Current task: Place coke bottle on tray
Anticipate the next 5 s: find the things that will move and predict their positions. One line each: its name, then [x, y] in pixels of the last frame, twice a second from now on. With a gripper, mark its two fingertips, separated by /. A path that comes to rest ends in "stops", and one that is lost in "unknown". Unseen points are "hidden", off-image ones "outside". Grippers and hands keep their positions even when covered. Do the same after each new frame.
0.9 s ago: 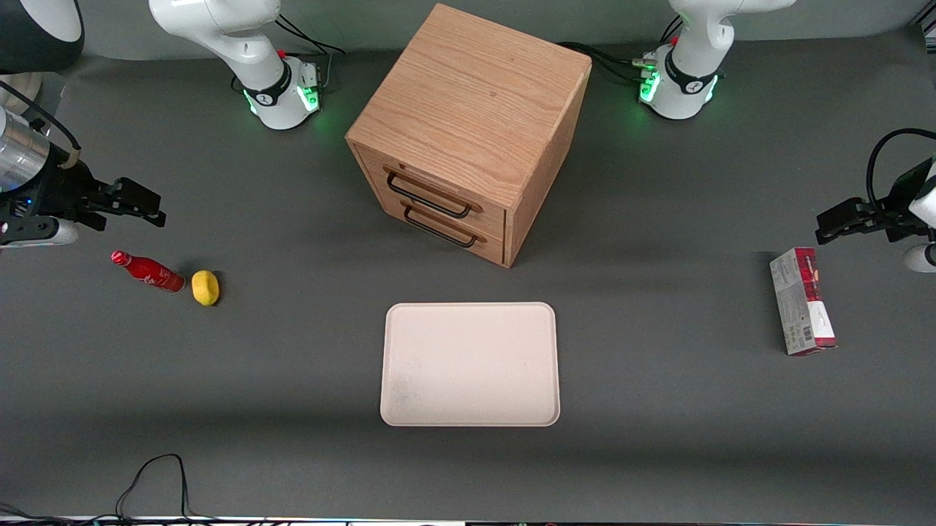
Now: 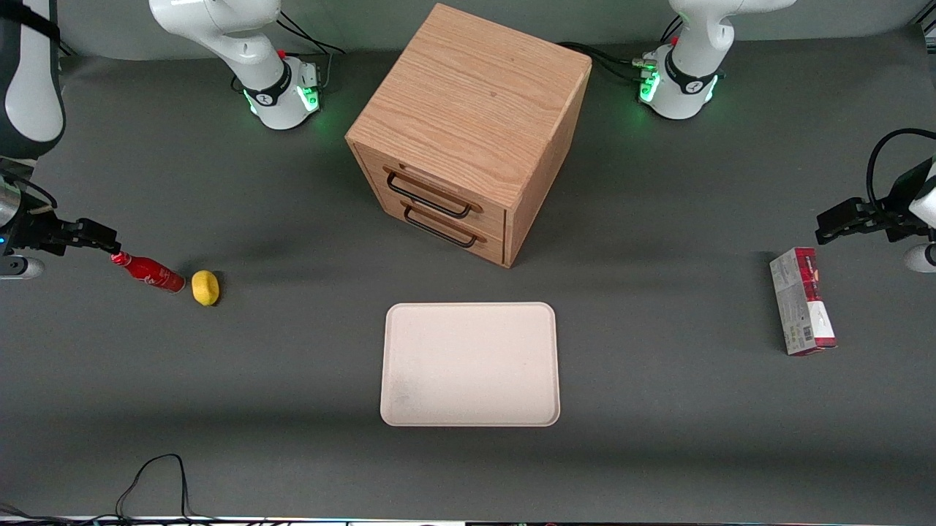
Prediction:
red coke bottle: [149, 272] [149, 272] [149, 272] [149, 272] [149, 272] [141, 277] [133, 283] [208, 277] [302, 315] [365, 362] [390, 381]
left gripper: [120, 250]/[116, 234] [129, 263]/[126, 251] [132, 263]/[129, 250] [136, 263]/[133, 248] [138, 263]/[135, 248] [123, 269]/[118, 255] [108, 275]/[102, 263] [190, 266]/[187, 248] [294, 304]/[298, 287] [362, 352]/[371, 339] [386, 370]/[396, 357]

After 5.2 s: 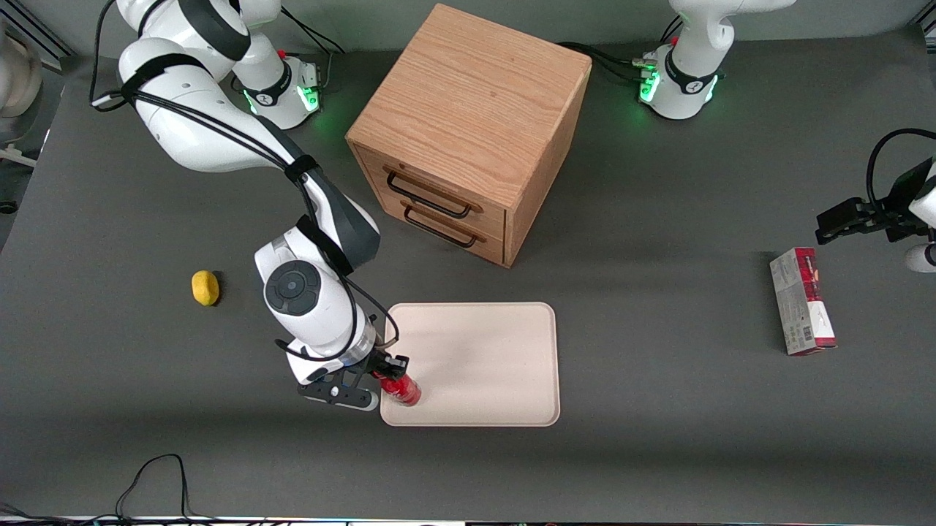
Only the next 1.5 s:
left gripper: [395, 377]/[405, 364] [403, 381]/[410, 365] [372, 356]/[378, 341] [236, 274]/[235, 257]

